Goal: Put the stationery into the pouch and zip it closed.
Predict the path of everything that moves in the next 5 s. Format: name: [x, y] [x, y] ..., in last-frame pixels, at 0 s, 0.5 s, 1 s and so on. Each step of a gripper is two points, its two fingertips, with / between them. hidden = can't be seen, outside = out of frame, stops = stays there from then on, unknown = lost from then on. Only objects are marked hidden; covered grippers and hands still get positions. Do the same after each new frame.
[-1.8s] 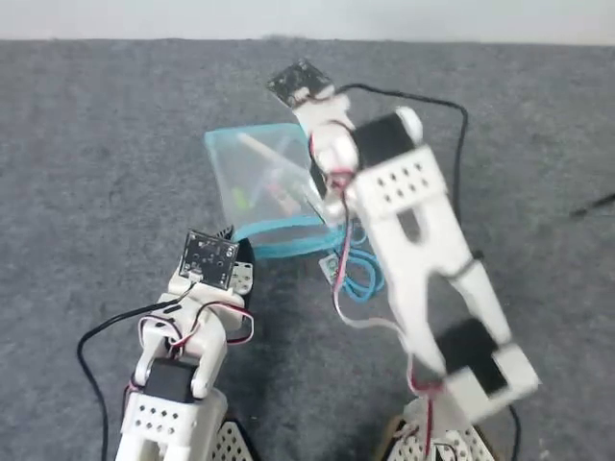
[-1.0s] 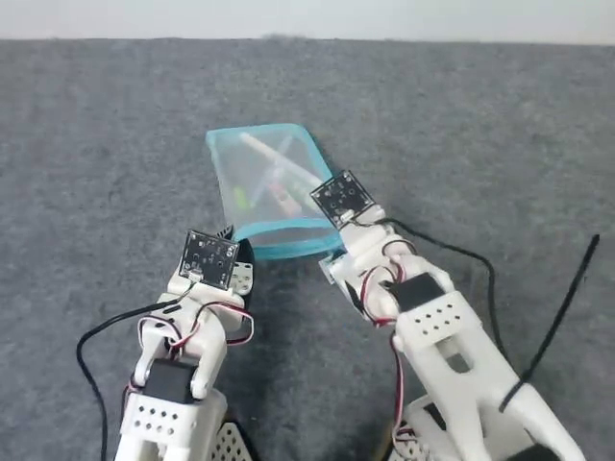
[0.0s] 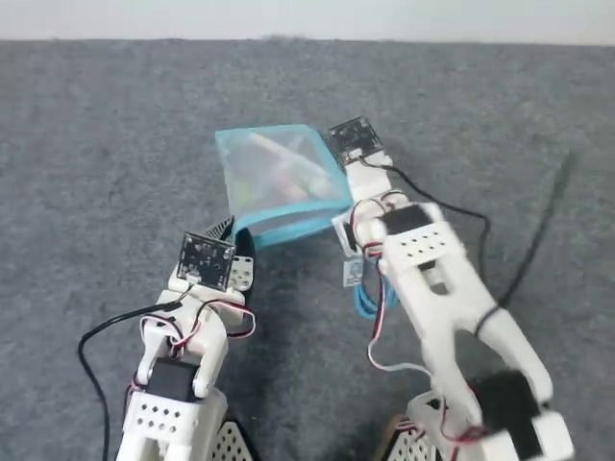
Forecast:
blue-trimmed mesh zipper pouch: [281, 182] [285, 188] [286, 190] [286, 190] [297, 199] [307, 206] [297, 201] [287, 196] [278, 191] [273, 188] [267, 177]
right gripper: [338, 173]/[345, 169] [334, 188]/[341, 183] [331, 196]/[338, 191] [328, 200]/[335, 195] [277, 225]/[284, 218] [236, 250]/[244, 242] [258, 245]/[280, 229] [279, 241]/[316, 215] [301, 236]/[353, 202] [302, 213]/[329, 194] [303, 190]/[314, 182]

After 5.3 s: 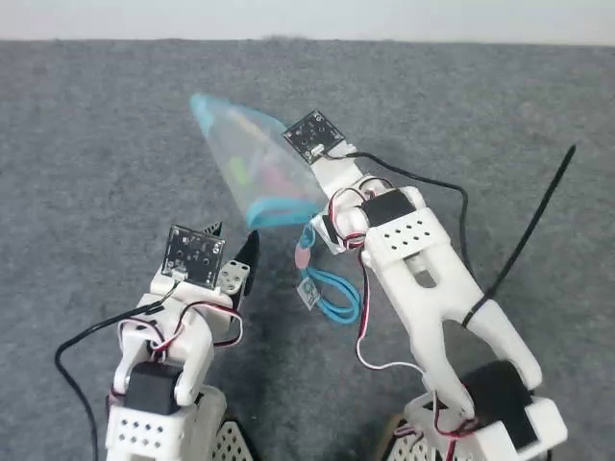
blue-trimmed mesh zipper pouch: [261, 163] [258, 176] [254, 188] [250, 201] [251, 201] [251, 201] [253, 201] [263, 203] [263, 203] [262, 202] [260, 198]
left gripper: [222, 222]/[257, 230] [211, 224]/[252, 228] [200, 226]/[248, 227] [188, 228]/[244, 226] [173, 245]/[211, 248] [168, 253]/[199, 260] [169, 255]/[200, 263] [169, 255]/[200, 262] [169, 255]/[200, 262] [169, 255]/[200, 262] [171, 251]/[209, 259]
right gripper: [304, 176]/[311, 171] [301, 191]/[309, 186] [299, 206]/[306, 201] [296, 222]/[304, 216] [295, 238]/[308, 228] [340, 244]/[353, 233] [401, 243]/[412, 233] [393, 243]/[407, 227] [340, 244]/[358, 224] [306, 234]/[323, 217] [299, 208]/[307, 203]

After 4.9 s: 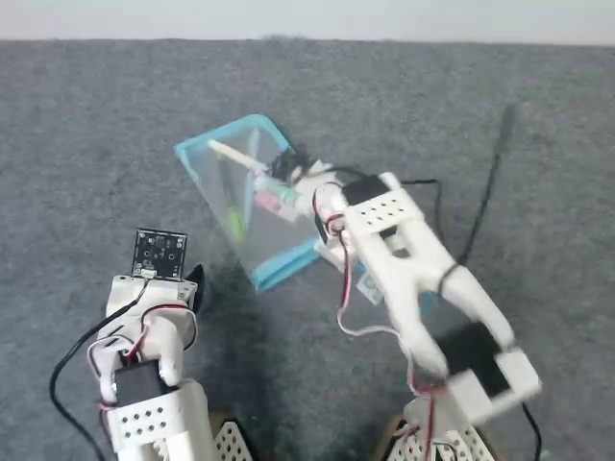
blue-trimmed mesh zipper pouch: [260, 200] [258, 189] [258, 192] [256, 189] [253, 184] [256, 186] [262, 195] [301, 206] stops
left gripper: [169, 255]/[201, 263] [181, 234]/[239, 242] [195, 232]/[255, 247] [204, 231]/[265, 251] [206, 227]/[268, 249] [201, 224]/[256, 241] [205, 219]/[229, 231] [235, 227]/[243, 231] stops
right gripper: [302, 213]/[310, 207] [287, 189]/[295, 183] [288, 193]/[296, 187] [286, 186]/[294, 180] [285, 177]/[293, 171] [291, 186]/[298, 180] [302, 213]/[309, 206] [248, 255]/[256, 249] [272, 275]/[294, 256] [302, 271]/[344, 233] [305, 255]/[348, 221]

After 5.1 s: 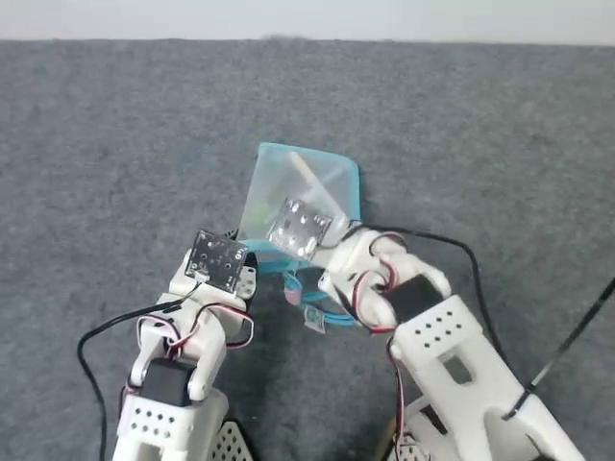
blue-trimmed mesh zipper pouch: [299, 208] [275, 194] [253, 188] [269, 138] [283, 143] [251, 176] [232, 179] [208, 185] [208, 185] [206, 185] [203, 182]
left gripper: [237, 229]/[245, 234] [234, 231]/[241, 236] [230, 230]/[239, 235] [234, 230]/[274, 244] [244, 227]/[284, 245] [246, 226]/[277, 248] [233, 227]/[245, 235] [220, 229]/[229, 232] [219, 229]/[229, 232] [215, 231]/[225, 235] [214, 231]/[224, 235]
right gripper: [305, 252]/[347, 219] [296, 194]/[305, 187] [290, 167]/[298, 161] [302, 163]/[309, 157] [291, 186]/[299, 180] [270, 213]/[279, 206] [307, 197]/[323, 186] [325, 196]/[354, 176] [258, 225]/[302, 185] [233, 213]/[275, 168] [230, 209]/[245, 193]

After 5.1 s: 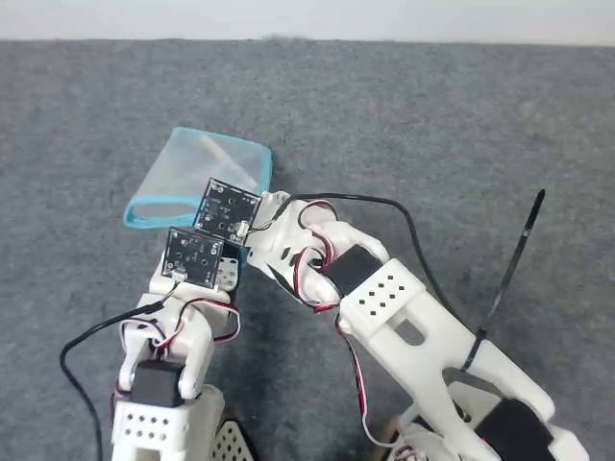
blue-trimmed mesh zipper pouch: [203, 181] [234, 178] [235, 177] [235, 176] [235, 175] [235, 173] [235, 176] [256, 174] [281, 171] [314, 176] [340, 194]
left gripper: [214, 231]/[224, 235] [221, 230]/[231, 234] [219, 229]/[229, 233] [218, 228]/[228, 232] [219, 228]/[228, 232] [219, 228]/[229, 232] [217, 228]/[226, 232] [218, 229]/[227, 234] [220, 232]/[229, 236] [233, 242]/[243, 246] [235, 244]/[270, 253]
right gripper: [230, 209]/[239, 200] [283, 191]/[292, 183] [268, 207]/[295, 182] [256, 220]/[295, 184] [256, 223]/[282, 199] [256, 227]/[268, 214] [240, 219]/[268, 186] [264, 211]/[289, 182] [300, 202]/[315, 187] [333, 198]/[341, 192] [346, 219]/[361, 208]

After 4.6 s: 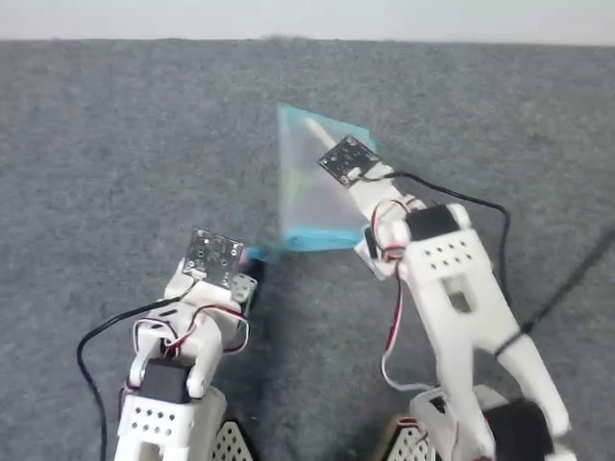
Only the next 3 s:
blue-trimmed mesh zipper pouch: [328, 182] [343, 197] [352, 206] stops
left gripper: [244, 250]/[255, 255] [233, 243]/[274, 252] [194, 219]/[245, 227] [182, 230]/[206, 239] [176, 248]/[190, 254] [164, 264]/[174, 266] [164, 264]/[174, 266]
right gripper: [339, 200]/[347, 194] [348, 224]/[365, 212] [371, 255]/[391, 240] [406, 283]/[418, 276] [409, 299]/[418, 294] [408, 304]/[417, 300] [407, 308]/[416, 303]

